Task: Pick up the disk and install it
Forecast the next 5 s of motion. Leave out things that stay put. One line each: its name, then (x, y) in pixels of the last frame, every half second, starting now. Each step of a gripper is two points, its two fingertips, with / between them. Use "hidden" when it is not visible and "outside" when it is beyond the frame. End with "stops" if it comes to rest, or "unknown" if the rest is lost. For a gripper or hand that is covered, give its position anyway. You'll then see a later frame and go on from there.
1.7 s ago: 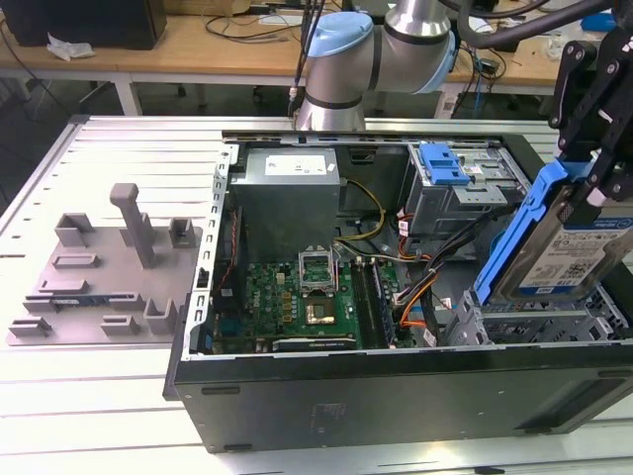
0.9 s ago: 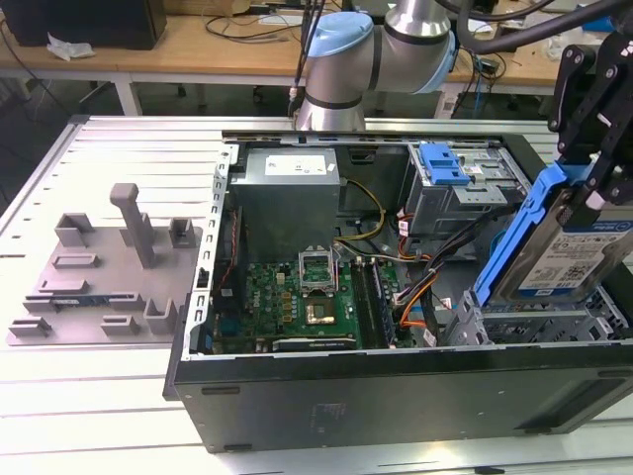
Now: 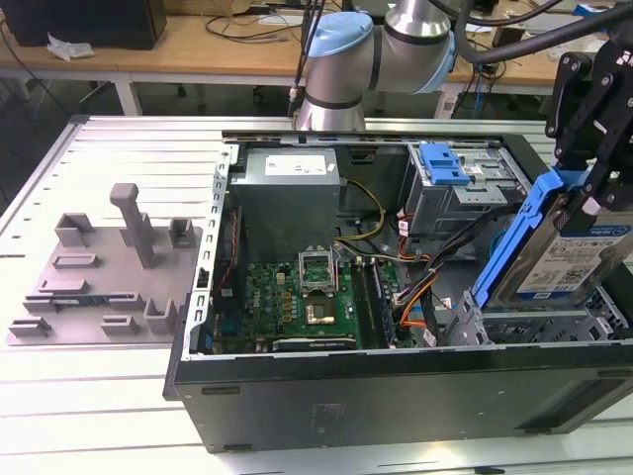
hard disk in blue caddy: (557, 246) (555, 249) (552, 253) (550, 258) (547, 263) (544, 267) (541, 273) (537, 281) (520, 308) (503, 334) (503, 334)
gripper: (555, 194)/(572, 217) (554, 197)/(570, 220) (552, 201)/(568, 224) (550, 204)/(566, 227) (547, 210)/(563, 233) (546, 214)/(561, 237) (544, 219)/(559, 242) (542, 224)/(557, 247) (539, 219)/(561, 253) stops

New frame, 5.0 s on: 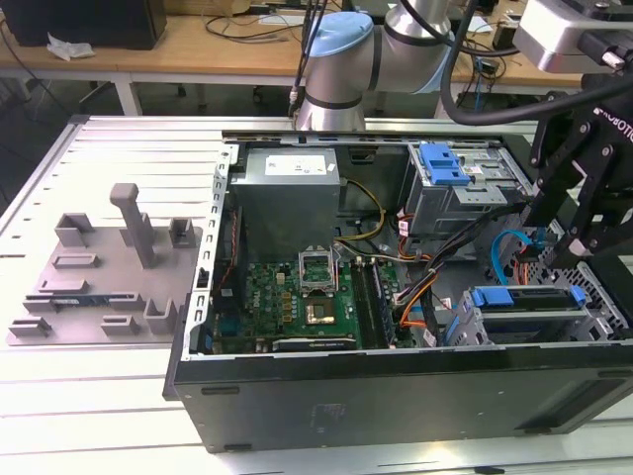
gripper: (539, 218)/(562, 253) (540, 217)/(562, 252) (538, 214)/(560, 248) (530, 204)/(553, 234) (522, 185)/(545, 208) (562, 183)/(588, 205) (583, 184)/(610, 205) (576, 190)/(599, 211) (562, 186)/(583, 205) (558, 189)/(577, 207) (555, 193)/(570, 211)

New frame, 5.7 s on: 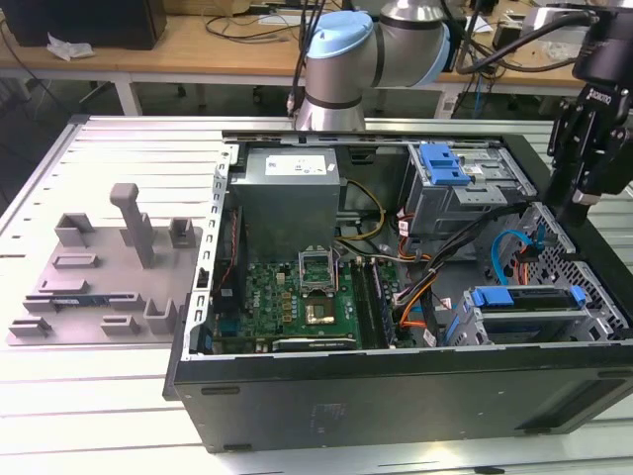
gripper: (556, 199)/(570, 215) (552, 199)/(566, 214) (549, 210)/(558, 219) (548, 214)/(556, 223) (548, 216)/(557, 226) (546, 221)/(554, 230) (545, 222)/(553, 232) (545, 224)/(553, 233) (545, 224)/(554, 234) (548, 228)/(552, 232) (550, 230)/(552, 232)

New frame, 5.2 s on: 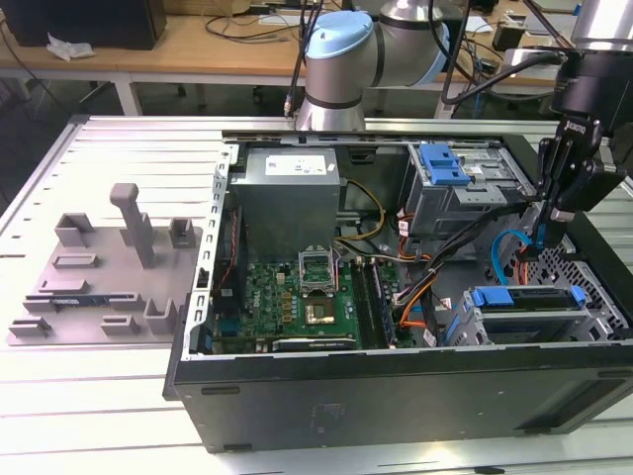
gripper: (550, 230)/(552, 232) (549, 230)/(552, 233) (548, 233)/(550, 235) (546, 234)/(549, 237) (546, 235)/(548, 238) (547, 236)/(549, 240) (549, 233)/(552, 237) (554, 224)/(557, 227) (561, 229)/(564, 233) (561, 233)/(564, 237) (562, 238)/(565, 242)

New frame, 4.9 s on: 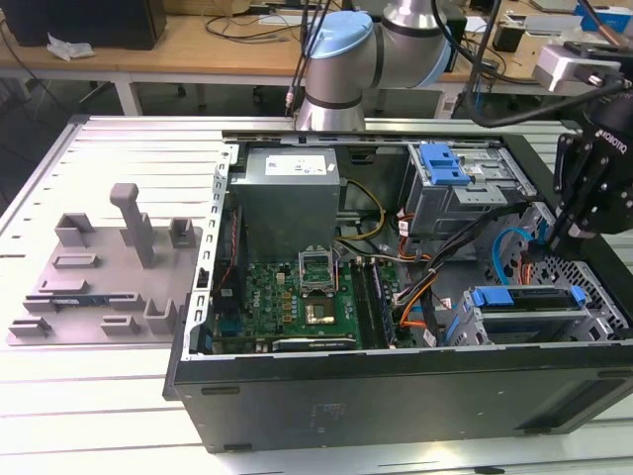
gripper: (562, 237)/(565, 241) (563, 242)/(566, 246) (564, 247)/(567, 252) (565, 251)/(568, 256) (566, 254)/(569, 259) stops

